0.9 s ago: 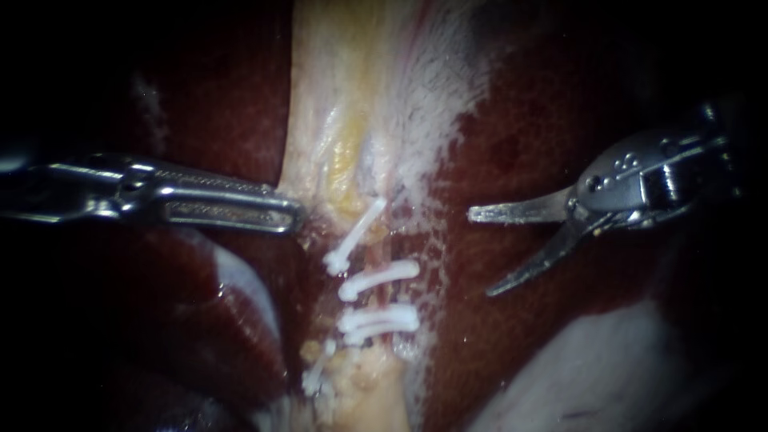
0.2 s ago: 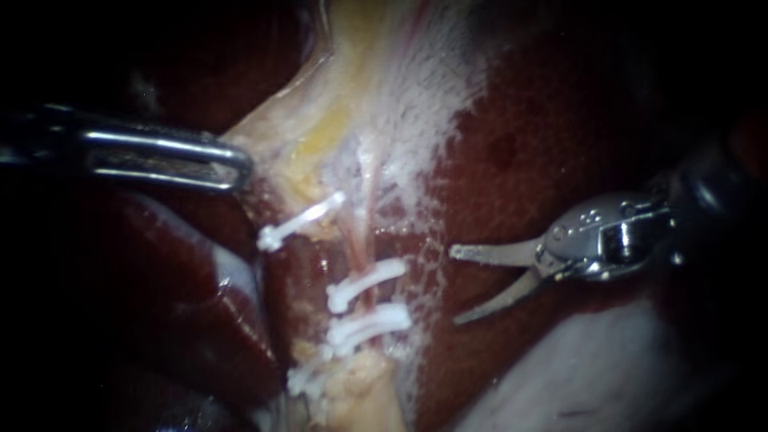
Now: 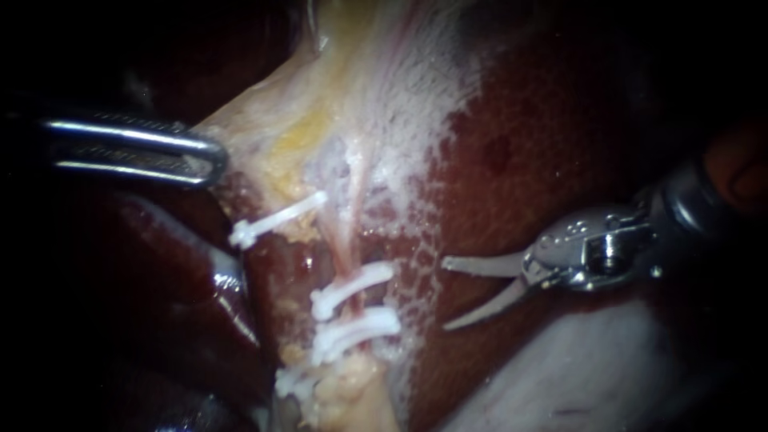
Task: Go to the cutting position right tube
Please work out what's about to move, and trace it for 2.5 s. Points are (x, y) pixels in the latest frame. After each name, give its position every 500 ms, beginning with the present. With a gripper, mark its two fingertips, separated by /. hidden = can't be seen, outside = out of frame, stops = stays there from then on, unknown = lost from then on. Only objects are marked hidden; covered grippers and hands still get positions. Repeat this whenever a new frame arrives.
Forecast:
white surgical clip: (276, 222) (280, 228) (284, 229) (288, 231) stops
left gripper: (224, 151)/(220, 175) (228, 158)/(223, 182) (232, 162)/(227, 186) (235, 164)/(230, 187) (238, 166)/(233, 189) (241, 169)/(236, 192)
right gripper: (443, 262)/(444, 328) (416, 284)/(424, 346) (391, 287)/(392, 320) (366, 303)/(365, 323) (345, 317)/(343, 325) (344, 318)/(340, 326)

